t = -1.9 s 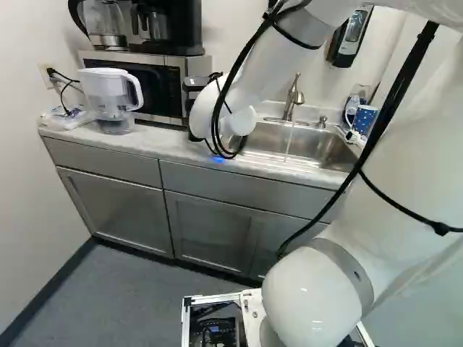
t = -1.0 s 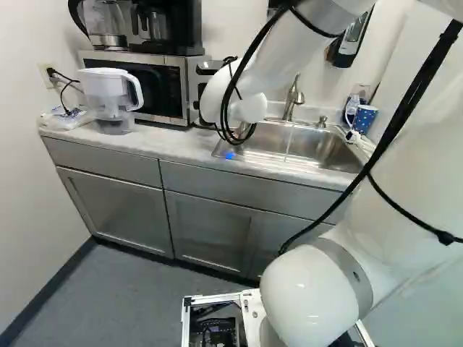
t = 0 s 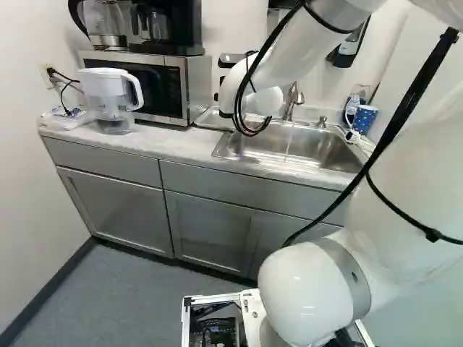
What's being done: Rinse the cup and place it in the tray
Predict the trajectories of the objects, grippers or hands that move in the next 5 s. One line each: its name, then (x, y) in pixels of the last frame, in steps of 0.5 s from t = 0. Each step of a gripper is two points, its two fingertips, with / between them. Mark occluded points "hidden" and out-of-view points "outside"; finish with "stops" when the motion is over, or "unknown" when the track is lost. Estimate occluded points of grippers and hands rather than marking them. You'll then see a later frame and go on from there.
black cup: (228, 98) (239, 99) (250, 104) (256, 111) (260, 118) (267, 123) (276, 125) (286, 129) (296, 132) stops
robot gripper: (220, 93)/(237, 94) (231, 93)/(248, 95) (242, 98)/(259, 99) (248, 105)/(265, 107) (253, 112)/(270, 114) (260, 117)/(277, 119) (268, 119)/(286, 121) (279, 123)/(296, 125) (289, 127)/(306, 129) stops

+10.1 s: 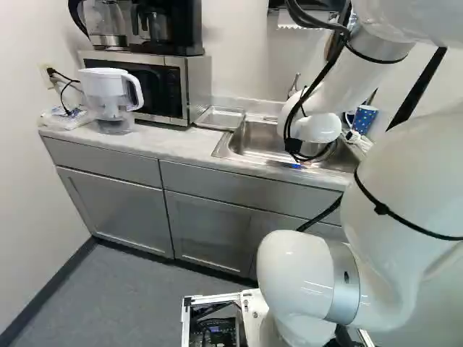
black cup: (297, 133) (294, 132) (284, 131) (275, 127) (269, 121) (266, 111) (265, 102) (265, 96) stops
robot gripper: (290, 127)/(307, 129) (287, 127)/(305, 129) (276, 125)/(294, 128) (268, 122)/(285, 124) (262, 115)/(279, 117) (259, 105)/(276, 107) (258, 96)/(275, 98) (258, 91)/(275, 93) (259, 87)/(276, 90) (261, 86)/(277, 92) (264, 84)/(278, 95)

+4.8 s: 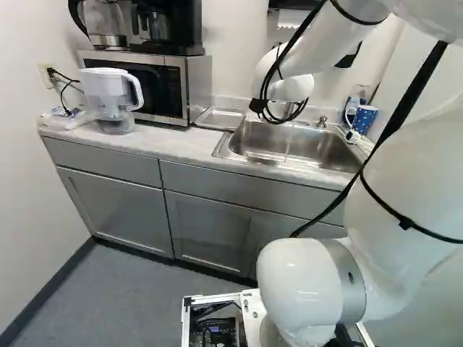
black cup: (266, 93) (268, 93) (269, 93) (271, 94) (275, 95) (279, 96) (280, 96) (281, 97) (281, 97) (281, 97) (277, 95)
robot gripper: (263, 85)/(278, 93) (266, 83)/(277, 97) (270, 83)/(277, 98) (274, 84)/(276, 101) (280, 86)/(276, 103) (285, 88)/(276, 103) (286, 89)/(277, 104) (288, 89)/(277, 104) (288, 90)/(277, 104) (287, 89)/(277, 104) (282, 87)/(276, 103)

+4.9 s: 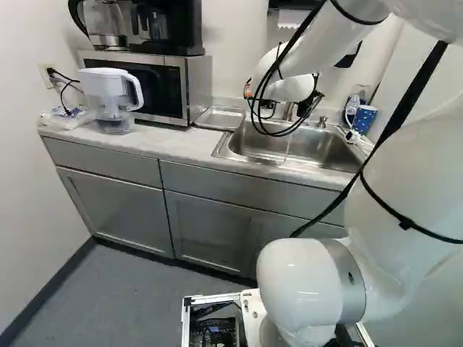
black cup: (278, 95) (273, 94) (270, 93) (268, 93) (267, 93) (266, 93) (265, 93) (263, 93) (258, 92) (247, 90) (236, 92)
robot gripper: (284, 87)/(276, 103) (277, 85)/(277, 102) (271, 83)/(277, 99) (268, 83)/(277, 97) (265, 84)/(277, 95) (261, 86)/(276, 92) (258, 86)/(275, 90) (256, 87)/(274, 89) (251, 86)/(268, 88) (240, 84)/(257, 85) (228, 86)/(245, 87)

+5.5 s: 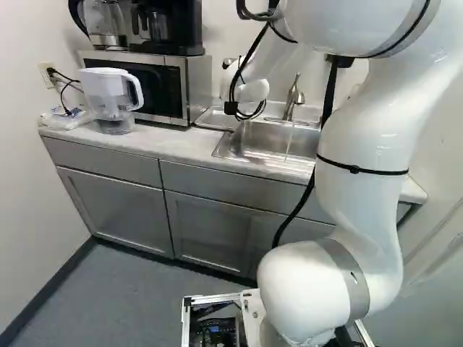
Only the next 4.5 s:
black cup: (231, 96) (231, 101) (230, 106) stops
robot gripper: (224, 90)/(240, 92) (223, 96)/(239, 97) (222, 99)/(239, 101) (221, 96)/(241, 98) (219, 93)/(244, 95) (219, 89)/(246, 91) (220, 81)/(247, 83) (224, 74)/(252, 76) (236, 68)/(264, 70) (247, 69)/(275, 71)

